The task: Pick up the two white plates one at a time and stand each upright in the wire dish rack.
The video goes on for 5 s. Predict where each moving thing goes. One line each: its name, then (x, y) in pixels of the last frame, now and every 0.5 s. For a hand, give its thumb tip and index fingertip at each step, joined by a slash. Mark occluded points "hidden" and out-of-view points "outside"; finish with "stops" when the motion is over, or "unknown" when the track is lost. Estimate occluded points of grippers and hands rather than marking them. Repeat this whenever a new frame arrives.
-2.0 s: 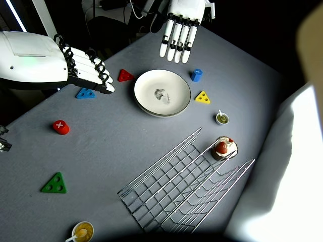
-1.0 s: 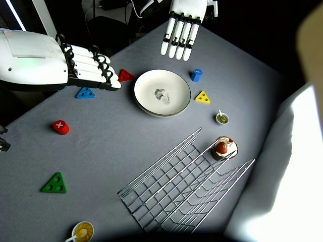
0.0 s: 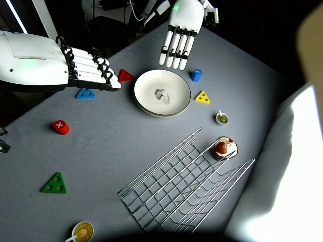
white plate with grey print: (163, 92) (163, 92) (163, 92) (163, 93) (163, 93) (160, 96) (154, 100) (152, 102) stops
left robot hand: (58, 77)/(109, 63) (58, 77)/(109, 63) (58, 78)/(110, 64) (59, 80)/(112, 67) (61, 83)/(115, 70) (63, 85)/(118, 72) (69, 93)/(123, 77) (82, 108)/(138, 77) (100, 118)/(146, 84) (117, 124)/(159, 94) (129, 124)/(162, 98)
right robot hand: (144, 25)/(161, 64) (146, 34)/(163, 72) (148, 42)/(164, 78) (146, 44)/(163, 80) (145, 46)/(161, 81) (140, 50)/(155, 86) (133, 56)/(148, 92) (129, 59)/(144, 95) stops

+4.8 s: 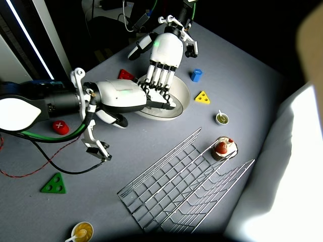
white plate with grey print: (152, 102) (152, 103) (152, 103) (153, 100) (153, 91) (152, 75) (155, 78) (168, 98) (179, 116) hidden (215, 130)
left robot hand: (127, 126)/(165, 97) (133, 122)/(158, 99) (137, 116)/(155, 99) (136, 105)/(153, 91) (134, 88)/(154, 76) (134, 67)/(156, 60) (138, 67)/(161, 59) (151, 86)/(177, 75) (162, 105)/(192, 92) (180, 94)/(217, 79) (190, 105)/(232, 108)
right robot hand: (129, 59)/(144, 95) (129, 59)/(143, 95) (132, 56)/(148, 92) (141, 50)/(162, 84) (156, 40)/(182, 74) (172, 30)/(206, 61) (170, 30)/(204, 62) (166, 31)/(197, 63) (164, 31)/(193, 64) stops

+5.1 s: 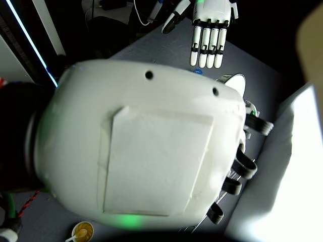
white plate with grey print: (215, 130) (216, 124) (208, 146) (197, 170) (199, 173) (204, 175) (210, 181) (200, 180) (193, 180) (191, 181) (191, 184)
left robot hand: (192, 108)/(235, 116) (194, 103)/(240, 108) (183, 123)/(219, 135) (173, 150)/(202, 164) (181, 154)/(204, 167) (189, 158)/(210, 172) (193, 169)/(216, 187) (186, 168)/(205, 183) (180, 167)/(197, 181) (181, 166)/(193, 184) (187, 152)/(205, 183)
right robot hand: (163, 33)/(193, 65) (162, 33)/(192, 65) (160, 34)/(188, 68) (158, 35)/(186, 69) (157, 35)/(184, 69) (154, 35)/(177, 69) (149, 36)/(166, 71) (148, 34)/(163, 70) (148, 34)/(162, 69) (147, 35)/(160, 71) (146, 37)/(157, 73)

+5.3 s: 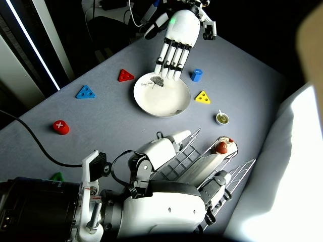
white plate with ginkgo leaf print: (162, 94) (162, 94) (162, 94) (163, 92) hidden (165, 85) stops
left robot hand: (190, 133)/(227, 176) (202, 122)/(255, 187) (212, 82)/(278, 153) (167, 56)/(241, 86) (141, 89)/(186, 64) (132, 110)/(174, 77) (139, 107)/(174, 73) (140, 102)/(170, 71) (142, 102)/(169, 72) (141, 103)/(169, 72) (146, 102)/(167, 78)
right robot hand: (146, 38)/(156, 74) (147, 42)/(159, 78) (149, 44)/(161, 79) stops

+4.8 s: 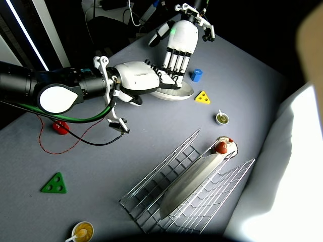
white plate with ginkgo leaf print: (165, 85) (164, 86) (164, 89) (166, 95) (162, 85) (161, 74) (160, 63) (155, 66) (154, 82) (156, 97) (160, 95)
left robot hand: (141, 103)/(169, 73) (151, 101)/(165, 83) (148, 98)/(163, 84) (146, 90)/(164, 81) (145, 76)/(166, 70) (143, 63)/(166, 58) (141, 50)/(167, 45) (136, 55)/(161, 49) (135, 68)/(162, 60) (135, 81)/(165, 71) (140, 81)/(171, 71)
right robot hand: (150, 46)/(164, 79) (150, 46)/(163, 79) (153, 45)/(168, 79) (165, 43)/(190, 77) (171, 41)/(201, 73) (171, 41)/(201, 73) (172, 41)/(200, 73) (172, 37)/(201, 68) (174, 35)/(201, 66) stops

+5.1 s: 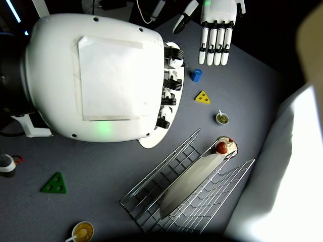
white plate with grey print: (193, 186) (193, 186) (193, 186) (193, 186) (193, 186) (193, 186) (193, 186) (192, 185) (196, 187) (203, 190) (207, 192)
white plate with ginkgo leaf print: (160, 95) (165, 109) (169, 123) (173, 137) (173, 147) (171, 160) (171, 163) (172, 164) (173, 167) (175, 171) (176, 174)
wire dish rack: (187, 187) (187, 187) (187, 187) (187, 187) (187, 187) (187, 187) (187, 187) (186, 186) (188, 188) (191, 191) (192, 193)
left robot hand: (141, 81)/(172, 72) (145, 93)/(175, 89) (149, 105)/(178, 106) (152, 117)/(181, 124) (155, 129)/(181, 137) (154, 145)/(177, 153) (155, 147)/(177, 156) (159, 149)/(178, 157) (165, 136)/(193, 159) (174, 113)/(217, 161) (179, 100)/(232, 162)
right robot hand: (174, 33)/(201, 64) (171, 35)/(197, 66) (167, 37)/(193, 69) (164, 38)/(188, 71) (161, 38)/(185, 71) (159, 38)/(184, 71) (157, 37)/(180, 71) (156, 37)/(180, 71) stops

